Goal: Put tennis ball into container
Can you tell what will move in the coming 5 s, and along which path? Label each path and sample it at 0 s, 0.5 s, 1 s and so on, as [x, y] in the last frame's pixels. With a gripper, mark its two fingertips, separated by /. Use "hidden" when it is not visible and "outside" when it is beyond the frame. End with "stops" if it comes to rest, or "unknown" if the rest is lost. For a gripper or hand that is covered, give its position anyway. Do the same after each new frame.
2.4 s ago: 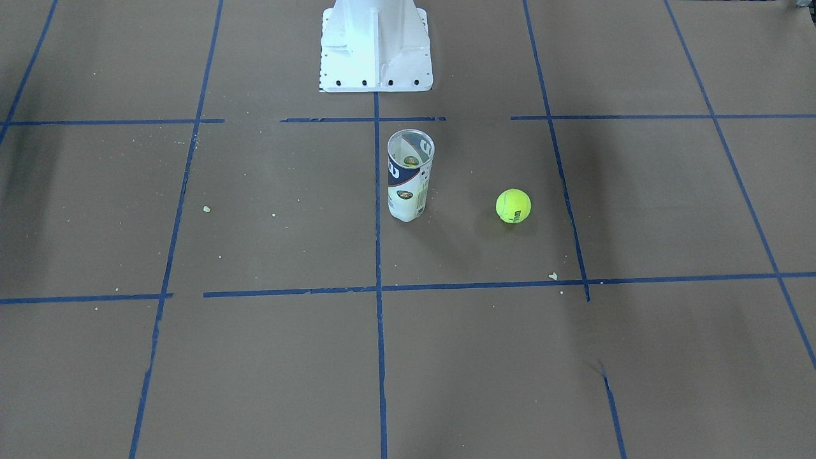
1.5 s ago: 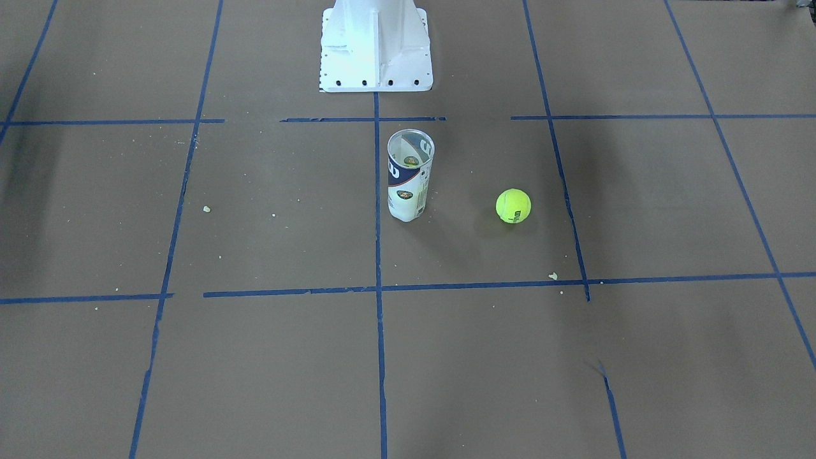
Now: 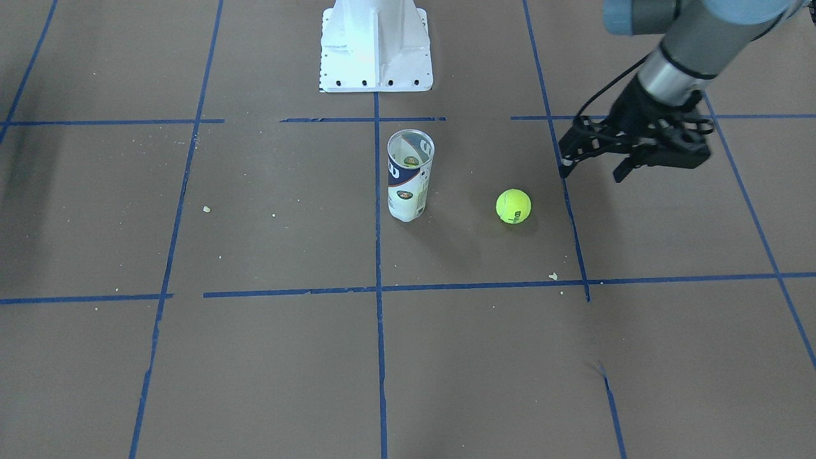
yellow tennis ball: [513, 207] [513, 207] [513, 207] [513, 207] [513, 207] [512, 207] [511, 204] [525, 167] [539, 130] [514, 111] [461, 104]
robot's left gripper: [601, 181]/[551, 178] [548, 192]/[502, 192] [551, 201]/[506, 202] [542, 208]/[500, 208] [537, 205]/[495, 205] [532, 204]/[491, 204] [529, 204]/[494, 203] [521, 191]/[494, 190] [551, 144]/[520, 144] [548, 85]/[512, 85] [475, 74]/[441, 74]

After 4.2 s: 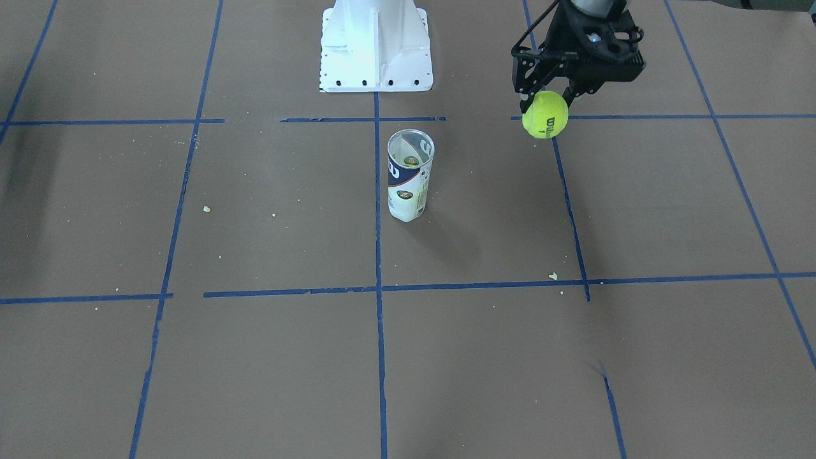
yellow tennis ball: [544, 115] [491, 108] [438, 101] [412, 105] [412, 118] [411, 125] [409, 133] [409, 145] [409, 158] stops
robot's left gripper: [558, 118]/[524, 117] [526, 77]/[491, 77] [445, 82]/[411, 83] [422, 106]/[389, 107] [428, 116]/[396, 118] [426, 125]/[394, 127] [426, 131]/[393, 132] [442, 126]/[389, 126] [454, 119]/[402, 117] [523, 142]/[469, 138] [668, 180]/[610, 178]

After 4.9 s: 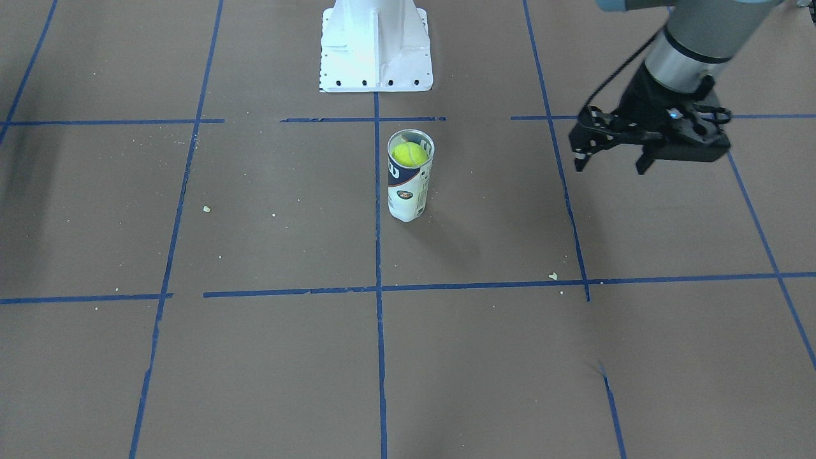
robot's left gripper: [638, 173]/[581, 171] [808, 213]/[745, 210] outside outside outside outside outside outside stops

